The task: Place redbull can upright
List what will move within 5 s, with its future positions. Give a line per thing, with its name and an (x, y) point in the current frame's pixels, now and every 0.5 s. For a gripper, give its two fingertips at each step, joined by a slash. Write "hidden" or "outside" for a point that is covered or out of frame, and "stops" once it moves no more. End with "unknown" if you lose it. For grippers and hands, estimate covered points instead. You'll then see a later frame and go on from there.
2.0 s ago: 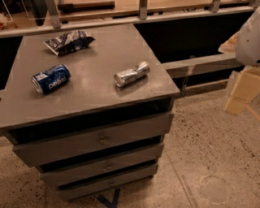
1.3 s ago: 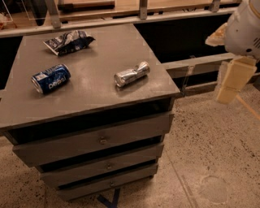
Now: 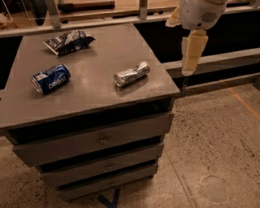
gripper with yellow fingers: (186, 74)/(167, 24) (176, 73)/(151, 28) (166, 71)/(135, 31) (158, 71)/(129, 35) (154, 74)/(126, 41) (152, 77)/(124, 48) (152, 82)/(124, 55) (149, 85)/(127, 64) (147, 83)/(129, 67) (145, 82)/(131, 68) (145, 82)/(131, 68)

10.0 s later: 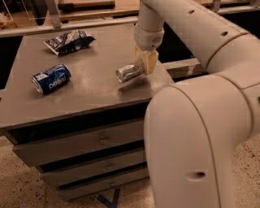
silver and blue Red Bull can: (134, 69) (132, 63) (132, 58) (146, 52) (156, 50) (159, 48) hidden hidden (171, 46) (163, 61) (143, 70)
gripper with yellow fingers: (147, 74)/(136, 63) (147, 67)/(135, 55) (149, 60)/(136, 47) (163, 53)/(149, 40) (171, 47)/(156, 36) (170, 43)/(161, 32) (159, 39)/(173, 32) (158, 38)/(173, 31) (163, 35)/(177, 28) (154, 49)/(169, 43) (132, 59)/(147, 53)

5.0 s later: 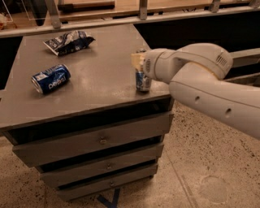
silver and blue Red Bull can: (143, 70) (117, 60) (105, 46) (101, 34) (99, 37) (100, 42) (102, 45) (104, 52) (106, 59) (107, 64) (108, 65)
gripper with yellow fingers: (132, 59)/(147, 53) (101, 50)/(121, 42) (89, 36)/(111, 28) (87, 24)/(109, 15) (85, 30)/(107, 17) (86, 38)/(106, 23) (88, 41)/(105, 27) (89, 48)/(106, 34) (91, 55)/(107, 41) (92, 59)/(108, 46) (93, 56)/(110, 48)

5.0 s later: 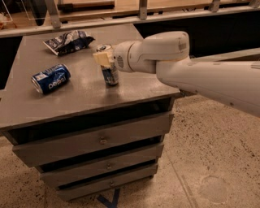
silver and blue Red Bull can: (108, 65) (107, 64) (106, 63) (106, 64) (106, 65) (107, 66) (107, 66) (107, 67) (106, 68) (108, 71) (108, 72)
gripper with yellow fingers: (93, 56)/(110, 48) (93, 55)/(110, 47) (92, 54)/(110, 45) (93, 55)/(111, 46) (93, 56)/(112, 47) (94, 58)/(113, 48) (95, 59)/(114, 48) (94, 61)/(113, 49) (93, 64)/(113, 51) (87, 77)/(120, 47) (90, 79)/(127, 44)

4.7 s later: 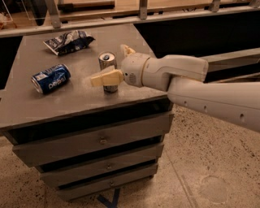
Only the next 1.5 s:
gripper with yellow fingers: (85, 81)/(122, 46) (92, 78)/(129, 43) (104, 74)/(142, 40) (121, 69)/(161, 35)

